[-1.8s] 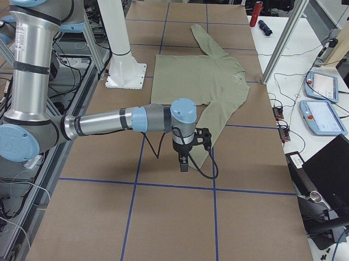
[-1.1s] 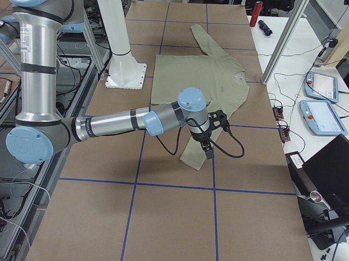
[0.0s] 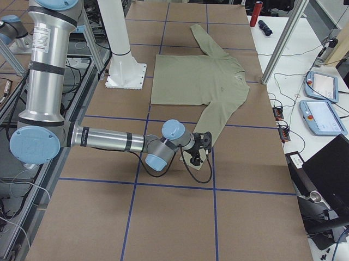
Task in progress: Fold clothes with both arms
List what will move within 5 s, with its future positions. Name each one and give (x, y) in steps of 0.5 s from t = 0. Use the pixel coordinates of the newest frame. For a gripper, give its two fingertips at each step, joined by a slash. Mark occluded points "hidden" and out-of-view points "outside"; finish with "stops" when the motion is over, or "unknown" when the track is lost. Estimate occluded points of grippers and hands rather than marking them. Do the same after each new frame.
olive green long-sleeve shirt: (202, 86) (202, 86) (202, 86) (202, 86) (202, 86) (202, 86) (202, 86) (202, 85) (202, 83) (202, 80) (201, 79)
robot's right gripper: (202, 145)/(202, 161) (201, 155)/(201, 167) (201, 159)/(200, 170) (199, 161)/(199, 171) (200, 163)/(200, 170) (199, 165)/(199, 172) (199, 167)/(199, 169) (203, 162)/(203, 162) (210, 127)/(210, 128) (223, 87)/(223, 87) (234, 57)/(234, 57)

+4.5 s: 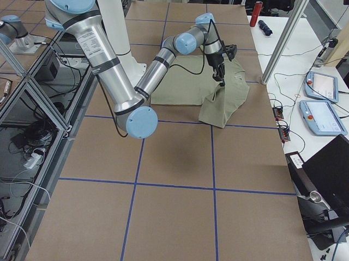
robot's left gripper: outside outside outside outside outside outside outside outside (206, 6)/(201, 11) (200, 16)/(195, 21) (196, 23)/(191, 28)
robot's right gripper: (223, 87)/(223, 88) (234, 57)/(234, 57) (231, 47)/(231, 47) (225, 43)/(225, 44) (221, 42)/(220, 42) (219, 37)/(218, 39) (224, 31)/(221, 37) (235, 41)/(235, 48) (244, 67)/(249, 78) (237, 96)/(243, 109) (231, 100)/(237, 114)

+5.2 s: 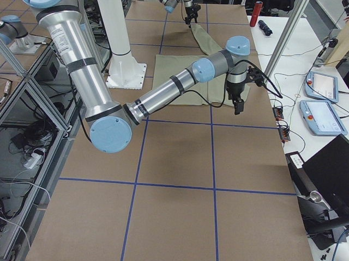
robot's left gripper: (195, 24)/(189, 29) (194, 26)/(188, 30) (194, 27)/(189, 30) (193, 28)/(190, 30) (191, 29)/(191, 29) (194, 26)/(194, 26) (212, 21)/(212, 21) (225, 24)/(225, 24) (224, 45)/(224, 45) (217, 68)/(217, 68) (208, 81)/(208, 81)
robot's right gripper: (231, 100)/(237, 114) (229, 100)/(235, 114) (229, 101)/(235, 114) (229, 101)/(235, 115) (229, 101)/(235, 114) (229, 102)/(235, 116) (227, 114)/(231, 129) (219, 126)/(223, 142) (215, 127)/(219, 143) stops

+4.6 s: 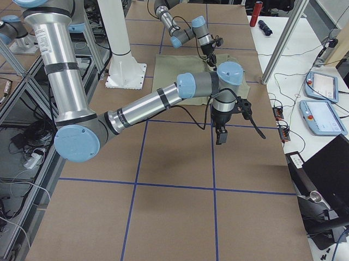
robot's left gripper: (215, 72)/(215, 72) (205, 84)/(205, 84) (203, 85)/(200, 87) (214, 72)/(209, 77) (220, 52)/(216, 57) (214, 30)/(207, 35) (207, 24)/(201, 28) stops
robot's right gripper: (215, 127)/(219, 143) (215, 127)/(219, 143) (215, 126)/(219, 142) (219, 117)/(226, 132) (221, 93)/(226, 106) (215, 80)/(218, 91) (211, 78)/(213, 85) (209, 81)/(210, 87) (209, 84)/(209, 89) stops

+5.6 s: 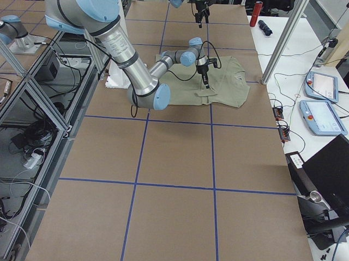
robot's left gripper: (206, 25)/(200, 29) (206, 25)/(200, 29) (206, 25)/(200, 29) (205, 24)/(200, 29) (195, 26)/(192, 29) (178, 36)/(177, 38) (164, 47)/(164, 50) (160, 53)/(160, 56) (158, 55)/(158, 58) stops
robot's right gripper: (209, 89)/(209, 89) (214, 96)/(214, 96) (217, 97)/(218, 98) (215, 84)/(217, 92) (197, 78)/(196, 90) (177, 78)/(174, 89) (168, 81)/(165, 93) stops

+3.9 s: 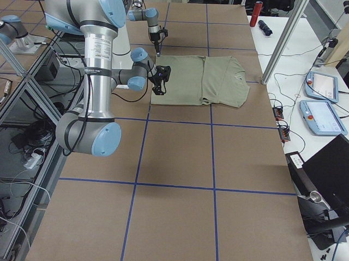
olive green long-sleeve shirt: (199, 80) (199, 80) (199, 80) (199, 80) (199, 80) (198, 80) (198, 80) (198, 79) (197, 78) (194, 76) (191, 74)
robot's left gripper: (158, 55)/(158, 58) (157, 56)/(157, 59) (157, 57)/(157, 59) (157, 58)/(157, 58) (157, 55)/(157, 55) (156, 53)/(156, 53) (156, 53)/(156, 53) (156, 53)/(156, 53) (156, 53)/(156, 53) (156, 52)/(156, 52) (149, 36)/(149, 36)
robot's right gripper: (166, 83)/(163, 95) (166, 82)/(163, 94) (166, 83)/(163, 95) (165, 84)/(162, 96) (163, 89)/(158, 100) (160, 95)/(154, 105) (157, 97)/(152, 107) (155, 99)/(150, 107) (154, 100)/(152, 106) (153, 99)/(153, 100) (147, 82)/(147, 82)

